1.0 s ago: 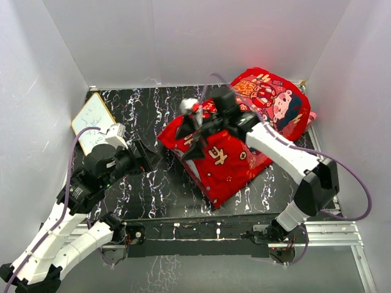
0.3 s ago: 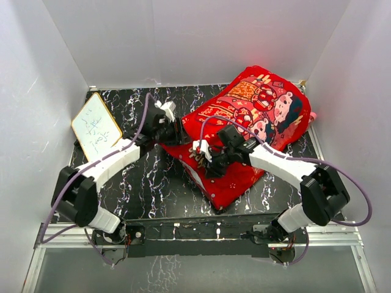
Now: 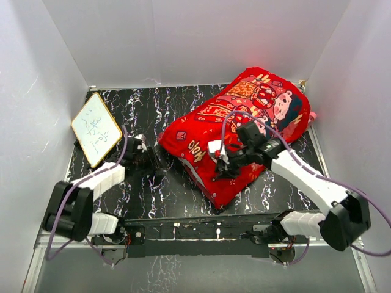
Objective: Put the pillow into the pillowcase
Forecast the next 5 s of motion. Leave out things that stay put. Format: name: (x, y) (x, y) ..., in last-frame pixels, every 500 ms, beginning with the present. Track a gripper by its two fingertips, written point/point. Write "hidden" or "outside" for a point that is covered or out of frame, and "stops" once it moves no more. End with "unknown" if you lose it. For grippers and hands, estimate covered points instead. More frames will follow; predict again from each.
pillow in red patterned pillowcase: (238, 134) (238, 134) (235, 137) (227, 140) (222, 139) (216, 137) (213, 136) stops
robot's left gripper: (157, 170)/(164, 167) (157, 128)/(172, 126) (185, 130)/(194, 128) (192, 159)/(193, 159) (189, 169)/(202, 172) (161, 108)/(179, 116) (151, 111)/(169, 120) (149, 112)/(166, 122) stops
robot's right gripper: (215, 178)/(214, 172) (254, 140)/(268, 131) (260, 126)/(269, 134) (242, 116)/(242, 116) (224, 108)/(237, 98) (261, 68)/(285, 53) (270, 59)/(296, 52) (271, 59)/(298, 52) (274, 60)/(302, 52) (274, 62)/(302, 54) (274, 63)/(302, 55)

